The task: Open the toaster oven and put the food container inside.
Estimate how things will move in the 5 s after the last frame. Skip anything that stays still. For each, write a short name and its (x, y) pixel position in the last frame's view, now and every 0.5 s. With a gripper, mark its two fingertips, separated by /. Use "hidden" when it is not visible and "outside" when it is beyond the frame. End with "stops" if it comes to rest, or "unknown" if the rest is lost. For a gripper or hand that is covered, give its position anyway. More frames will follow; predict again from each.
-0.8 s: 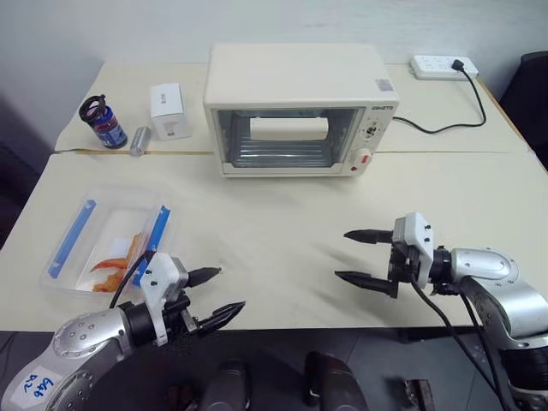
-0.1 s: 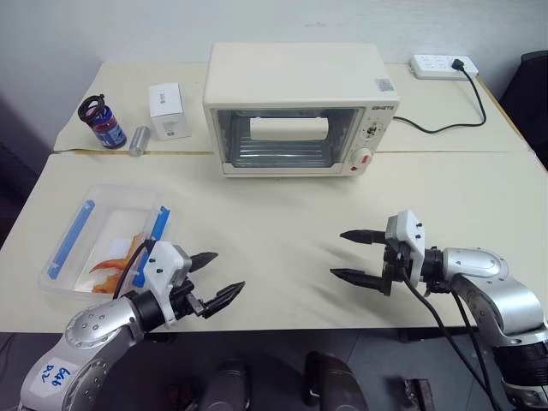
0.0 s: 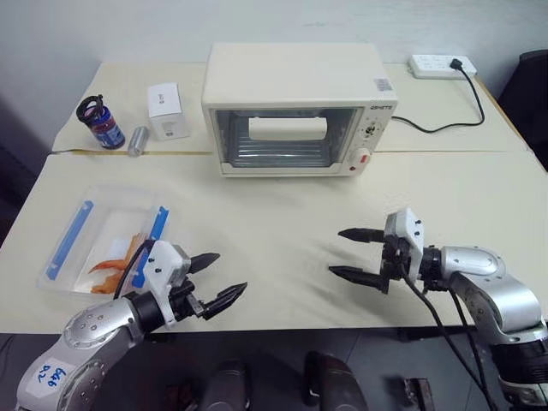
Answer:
glass toaster oven door with white handle: (285, 139) (278, 138) (274, 138) (271, 138) (269, 151) (269, 164) (274, 179) (279, 197) (277, 205) stops
clear food container with blue clips: (109, 243) (99, 248) (96, 252) (93, 255) (92, 257) (91, 258) (93, 256) (99, 250) stops
left gripper: (220, 255)/(247, 283) (190, 183)/(215, 226) (178, 170)/(204, 210) (170, 152)/(196, 193) (165, 138)/(194, 179) (178, 132)/(197, 158) (213, 153)/(215, 159) (233, 197)/(234, 201) (195, 200)/(207, 208) (56, 219)/(106, 215) (37, 260)/(67, 252)
right gripper: (337, 233)/(328, 268) (313, 156)/(295, 181) (304, 152)/(287, 180) (298, 152)/(283, 182) (298, 156)/(285, 185) (298, 165)/(283, 193) (313, 189)/(298, 220) (341, 207)/(329, 242) (335, 196)/(330, 236) (309, 190)/(315, 234) (300, 200)/(308, 243)

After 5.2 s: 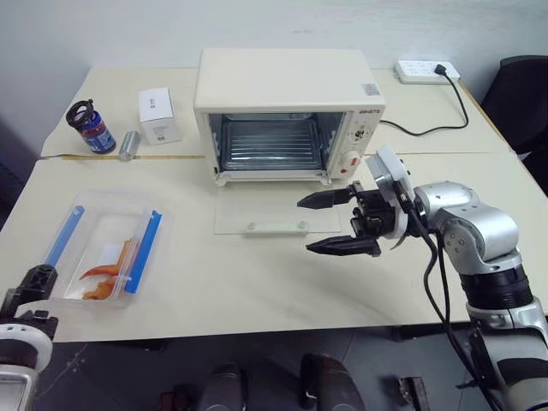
clear food container with blue clips: (100, 250) (97, 251) (94, 253) (170, 192) (264, 195) (277, 188) (278, 187) (279, 173) (270, 140) (268, 140) (264, 140)
left gripper: (30, 276)/(51, 267) (58, 291)/(80, 289) (58, 297)/(63, 299) (123, 190)/(121, 204) (222, 185)/(223, 190) (227, 152)/(228, 157) (211, 197)/(211, 201) (247, 204)/(247, 207) (214, 147)/(216, 153) (165, 154)/(170, 164) (156, 164)/(170, 201)
right gripper: (296, 204)/(306, 247) (308, 199)/(311, 244) (319, 195)/(321, 238) (341, 203)/(337, 243) (357, 209)/(347, 247) (362, 208)/(349, 244) (328, 232)/(325, 247) (302, 209)/(302, 212) (301, 186)/(301, 189) (331, 241)/(330, 244) (325, 231)/(325, 235)

